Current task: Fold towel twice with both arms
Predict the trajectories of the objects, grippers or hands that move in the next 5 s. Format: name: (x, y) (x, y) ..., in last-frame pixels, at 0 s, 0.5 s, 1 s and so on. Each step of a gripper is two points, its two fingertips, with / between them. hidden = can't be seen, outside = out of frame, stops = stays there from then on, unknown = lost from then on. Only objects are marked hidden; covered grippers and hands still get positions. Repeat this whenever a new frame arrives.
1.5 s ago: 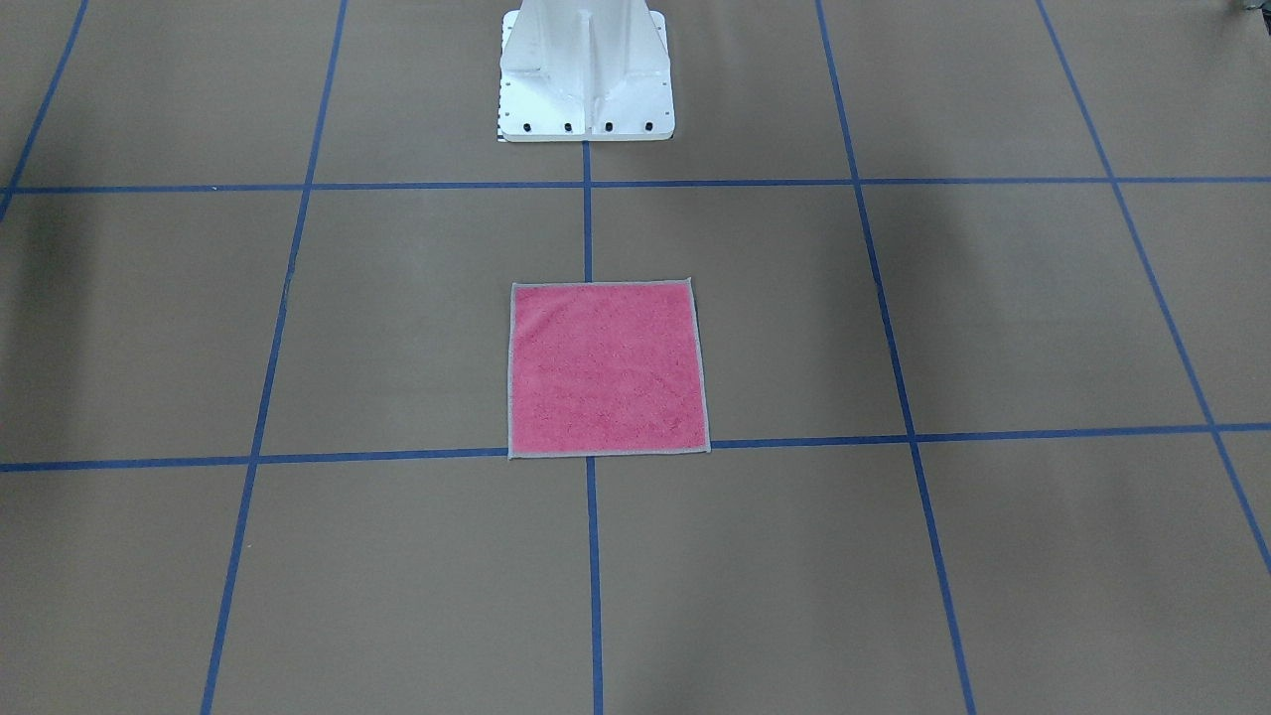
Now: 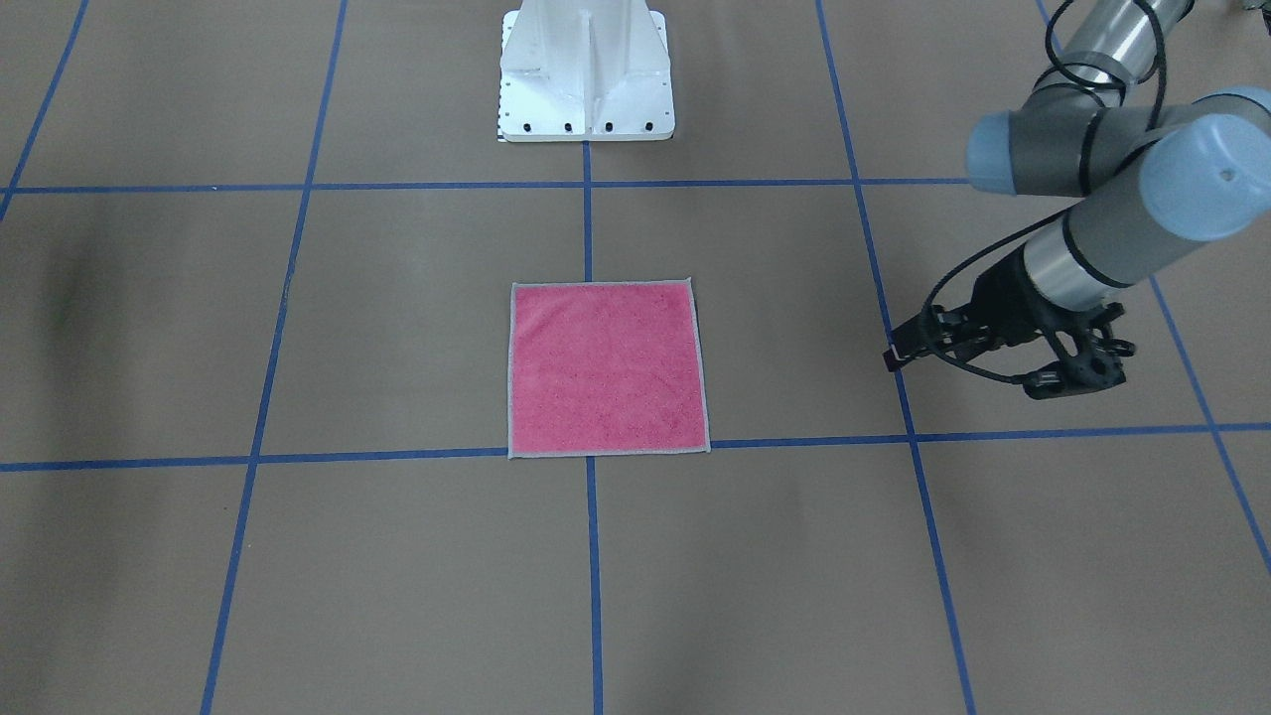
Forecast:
robot's left gripper: (954, 359)/(891, 365) (813, 338)/(754, 350) (756, 316)/(699, 328) (729, 302)/(673, 314) (714, 289)/(661, 299) (702, 280)/(654, 289) (699, 282)/(656, 291) (695, 288)/(664, 295) (687, 291)/(673, 295) stops
robot's right gripper: outside (91, 386)/(11, 399) (264, 365)/(198, 370) (388, 330)/(327, 331) (443, 294)/(383, 298) (470, 273)/(410, 278) (479, 264)/(420, 271) (481, 263)/(422, 269) (482, 262)/(423, 268) (485, 259)/(426, 266) (503, 254)/(445, 262)

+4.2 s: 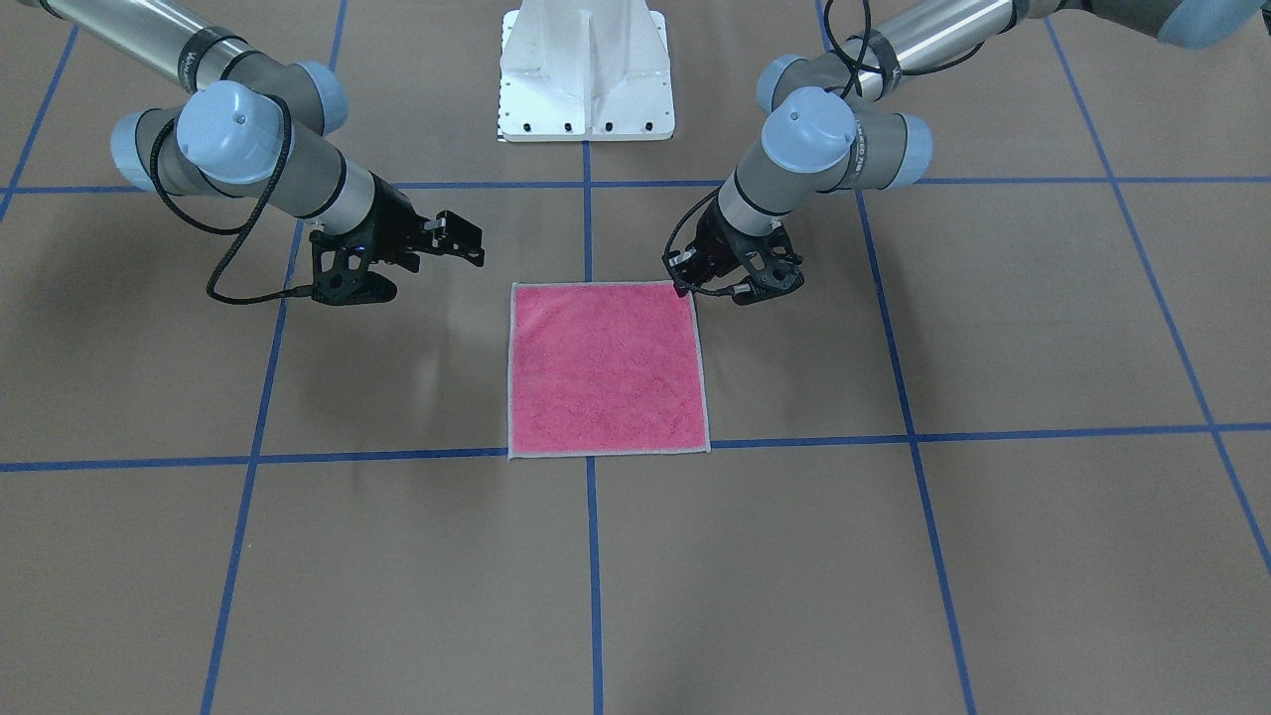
robot's right gripper: (482, 262)/(423, 268) (491, 255)/(432, 262) (515, 256)/(456, 265) (536, 271)/(476, 280) (546, 283)/(487, 289) (548, 290)/(495, 294) (545, 295)/(505, 296) (544, 296)/(507, 297) (529, 297)/(524, 297) (528, 297)/(527, 297) (524, 308)/(523, 308)

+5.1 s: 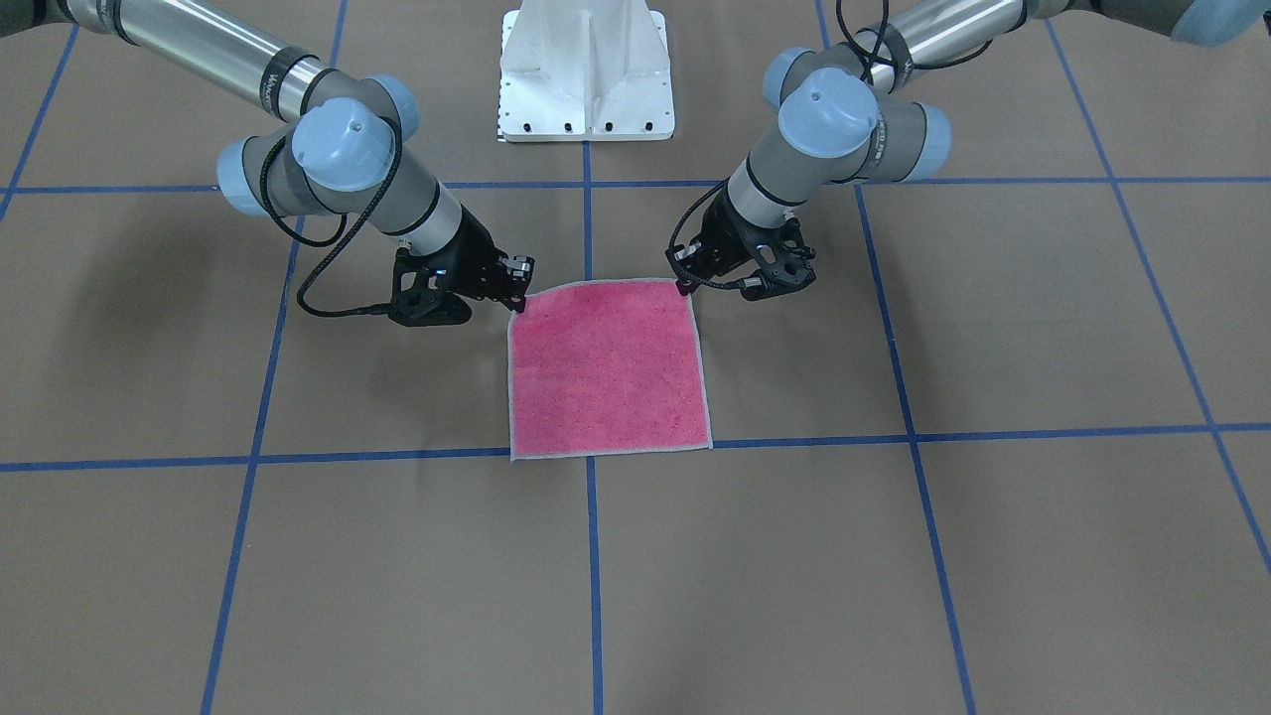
pink and grey towel: (608, 369) (609, 379) (611, 388) (612, 397) (613, 404) (614, 412) stops
robot's left gripper: (680, 292)/(680, 292) (692, 308)/(692, 308) (701, 320)/(701, 320) (697, 341)/(696, 342) (707, 366)/(707, 366) (714, 378)/(714, 378) (707, 384)/(706, 384) (706, 389)/(705, 390) (705, 401)/(705, 401) stops
robot's right gripper: (523, 309)/(523, 309) (525, 320)/(524, 320) (520, 341)/(519, 341) (517, 366)/(517, 366) (523, 372)/(523, 372) (523, 388)/(522, 388) (518, 403)/(517, 402) (524, 406)/(524, 406) (525, 412)/(524, 411) stops

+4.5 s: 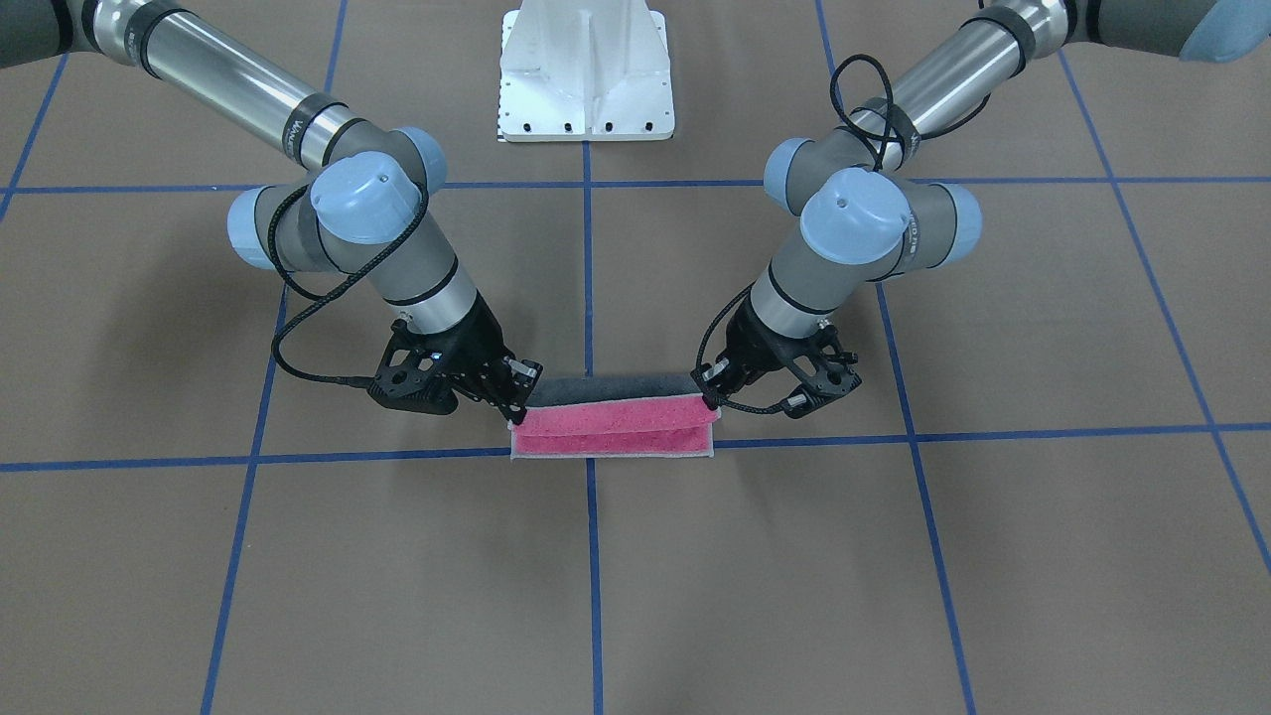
robot's left gripper: (709, 405)/(709, 406) (707, 406)/(707, 406) (705, 405)/(704, 405) (707, 405)/(703, 407) (739, 401)/(695, 421) (732, 394)/(697, 409) (715, 394)/(715, 394) (723, 397)/(723, 397) (729, 397)/(729, 397) stops
robot's right gripper: (521, 422)/(520, 422) (528, 420)/(527, 420) (534, 415)/(533, 415) (541, 418)/(525, 416) (555, 420)/(500, 415) (556, 413)/(516, 409) (540, 403)/(540, 403) (533, 409)/(533, 409) (527, 424)/(527, 424) (533, 439)/(533, 439) (522, 477)/(522, 477)

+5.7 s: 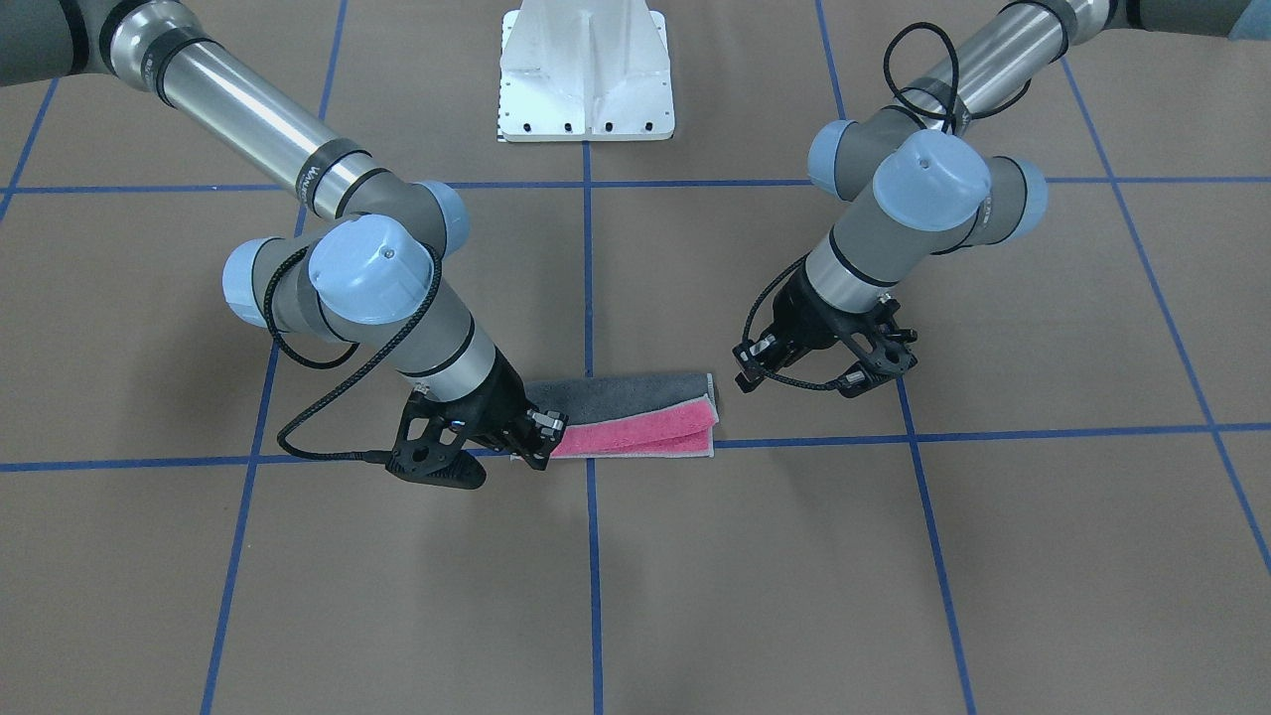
robot's left gripper: (742, 388)/(742, 388) (730, 390)/(730, 390) (717, 397)/(717, 397) (701, 407)/(701, 407) (707, 416)/(707, 416) (707, 444)/(707, 444) (714, 463)/(714, 463) (734, 444)/(693, 462) (732, 416)/(677, 440) (720, 393)/(673, 424) (694, 367)/(651, 401)
robot's right gripper: (542, 469)/(542, 469) (555, 445)/(555, 445) (554, 444)/(554, 444) (548, 447)/(548, 447) (545, 449)/(545, 449) (541, 451)/(541, 451) (536, 450)/(536, 450) (521, 437)/(508, 436) (527, 419)/(464, 416) (529, 407)/(462, 406) (523, 406)/(457, 406)

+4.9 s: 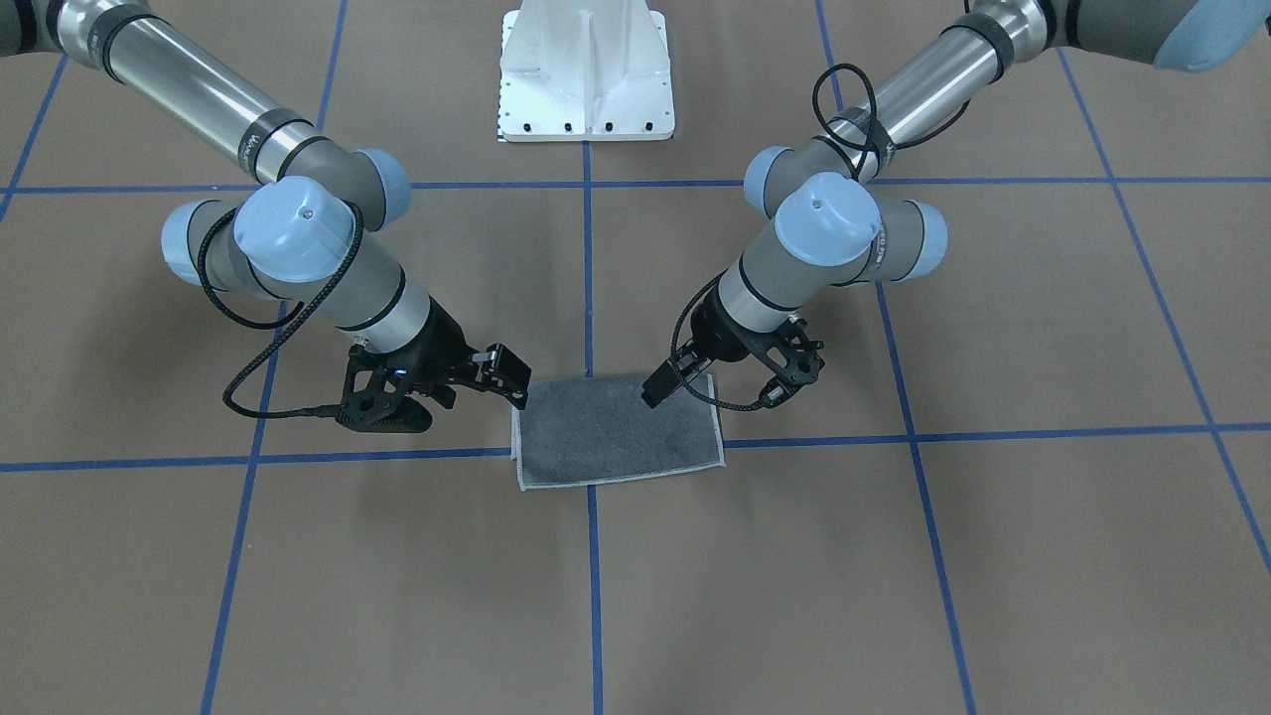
robot's left gripper: (691, 369)/(648, 402) (713, 364)/(673, 397) (707, 359)/(669, 390) (701, 364)/(671, 387) (701, 375)/(681, 391) (703, 394)/(701, 396) (705, 411)/(704, 412) (684, 443)/(683, 443) (659, 456)/(659, 457) (646, 466)/(646, 467) (665, 475)/(664, 475)
robot's right gripper: (523, 405)/(457, 405) (522, 405)/(456, 405) (521, 406)/(455, 407) (520, 407)/(453, 408) (519, 408)/(452, 408) (517, 408)/(451, 409) (515, 407)/(449, 408) (504, 397)/(438, 399) stops

